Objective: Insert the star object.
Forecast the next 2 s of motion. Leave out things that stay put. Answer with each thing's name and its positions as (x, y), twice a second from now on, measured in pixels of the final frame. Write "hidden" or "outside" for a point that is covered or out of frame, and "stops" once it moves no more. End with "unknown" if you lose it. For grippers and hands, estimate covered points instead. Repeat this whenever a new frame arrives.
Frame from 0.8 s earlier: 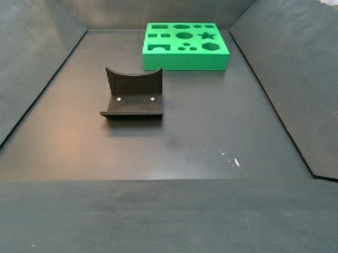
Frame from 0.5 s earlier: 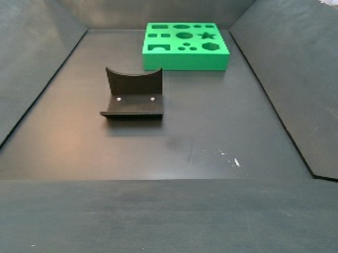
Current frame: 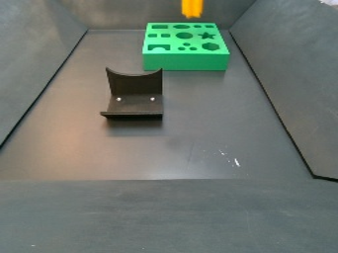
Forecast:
orange star-shaped peg: (192, 4) (206, 11) (206, 13) (206, 16) (206, 19)

